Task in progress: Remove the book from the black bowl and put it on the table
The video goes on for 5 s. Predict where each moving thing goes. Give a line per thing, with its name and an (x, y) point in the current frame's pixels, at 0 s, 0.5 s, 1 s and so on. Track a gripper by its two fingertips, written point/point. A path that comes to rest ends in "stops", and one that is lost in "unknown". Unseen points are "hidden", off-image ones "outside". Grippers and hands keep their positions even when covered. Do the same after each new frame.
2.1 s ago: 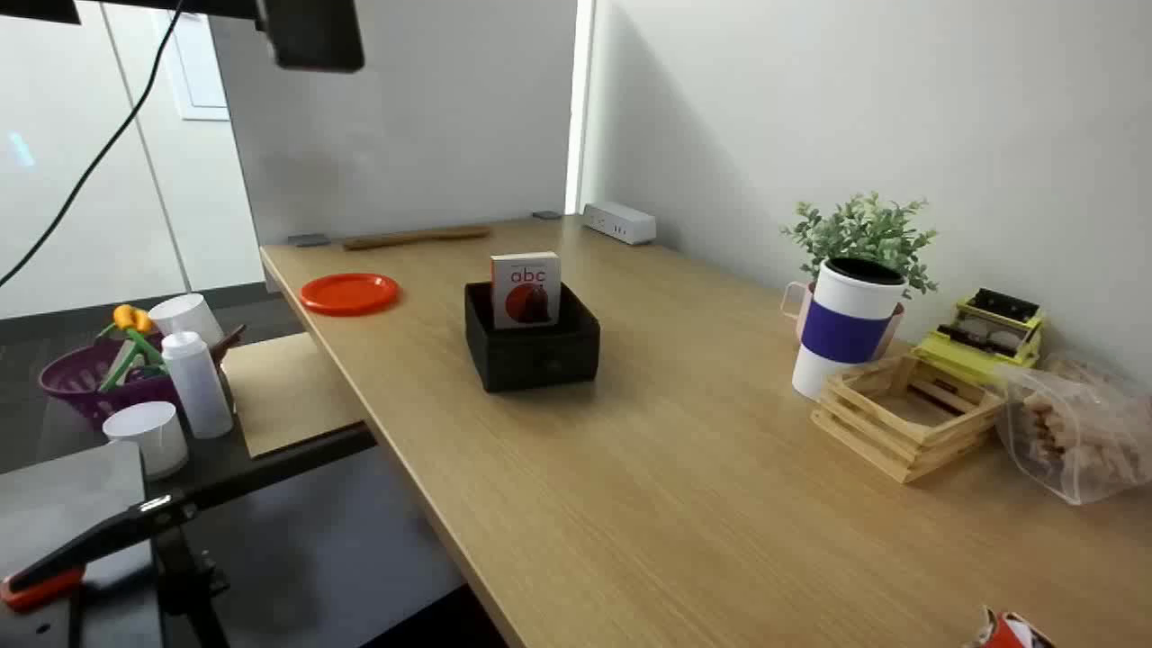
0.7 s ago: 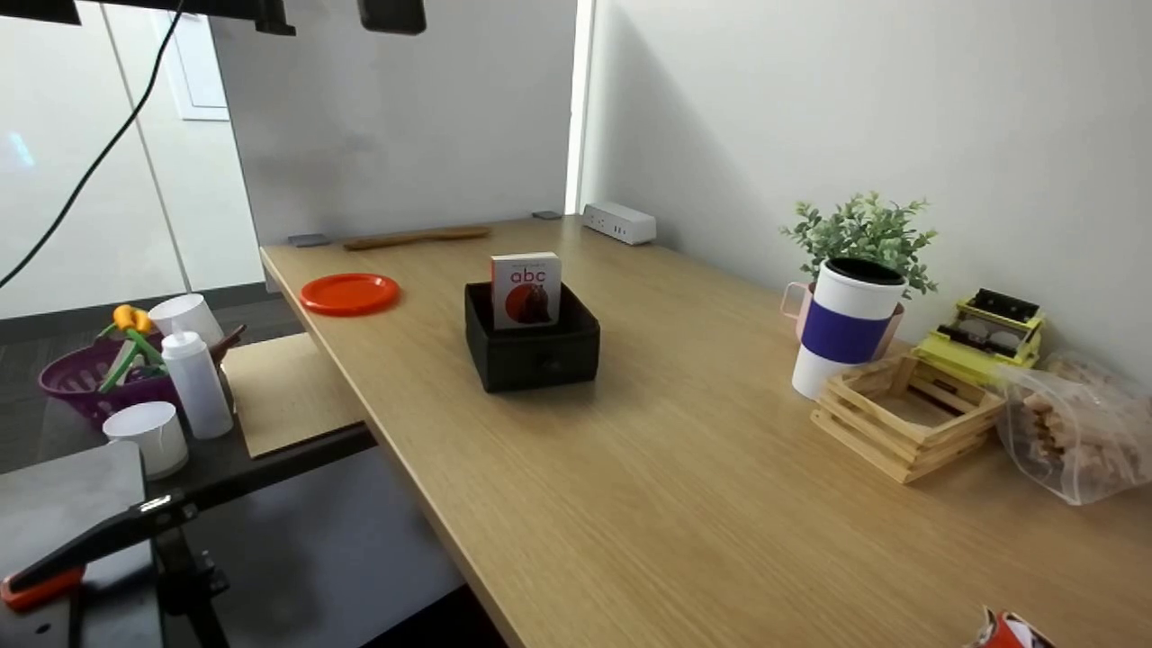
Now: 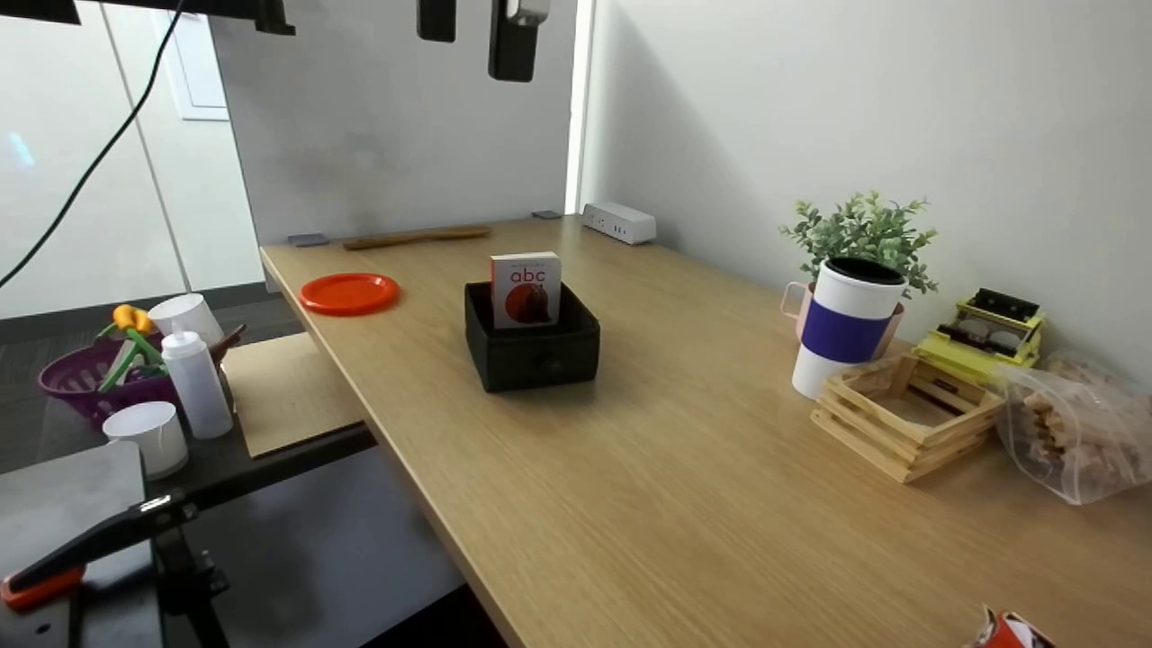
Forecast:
gripper: (514, 76)/(439, 42) (516, 78)/(460, 27) (521, 54)/outside (501, 102)/(483, 52) (515, 167)/(497, 132) (526, 177)/(507, 144) (524, 172)/(503, 140) (523, 193)/(500, 163) (529, 245)/(507, 215) (530, 245)/(508, 215) (523, 251)/(501, 222)

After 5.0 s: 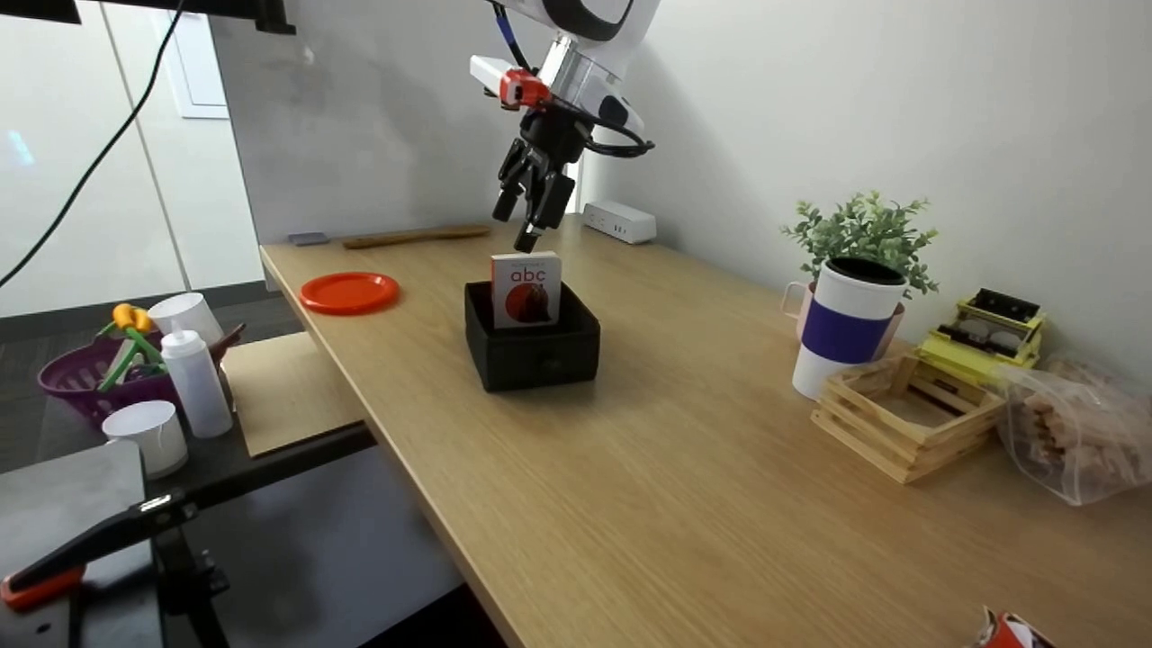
small white abc book: (526, 292) (526, 292) (526, 292) (524, 291) (521, 287) (520, 265) (519, 234) (517, 217) (513, 221) (510, 228) (508, 248)
gripper: (523, 251)/(501, 222) (518, 266)/(497, 238) (530, 271)/(514, 247) (523, 265)/(517, 255) (519, 262)/(516, 258) (516, 240)/(513, 236) (514, 195)/(512, 193) (509, 181)/(506, 179) (505, 187)/(502, 185) (503, 198)/(500, 195) (503, 221)/(499, 218)

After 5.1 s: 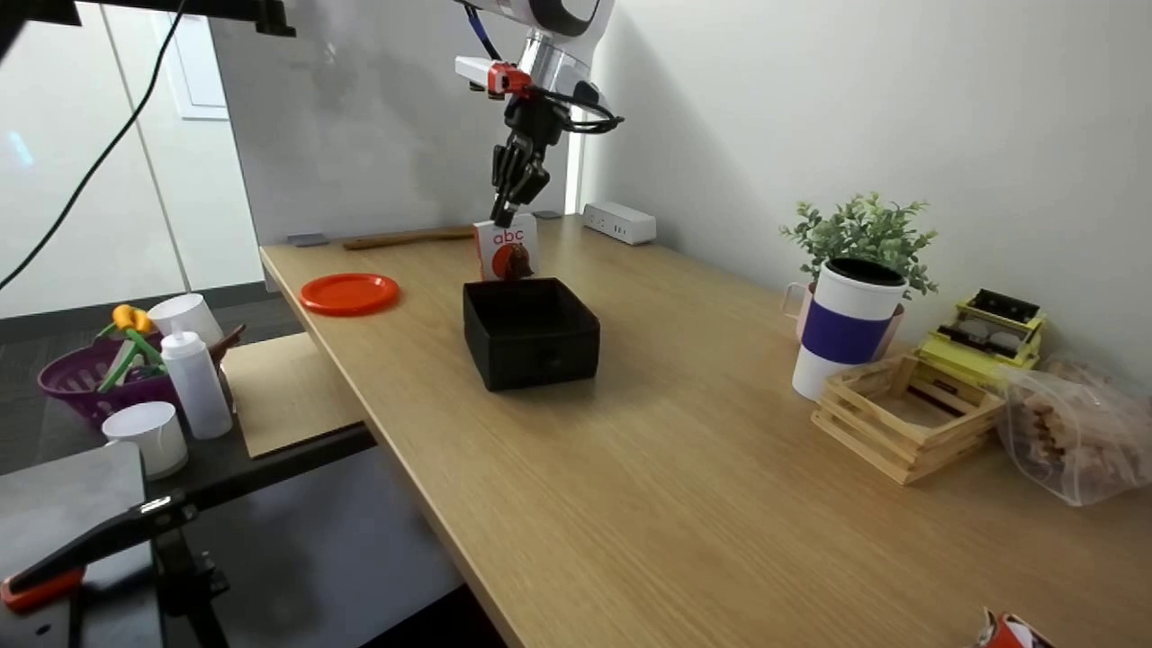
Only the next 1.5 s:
small white abc book: (508, 250) (508, 270) stops
gripper: (503, 225)/(499, 222) (503, 248)/(501, 244) stops

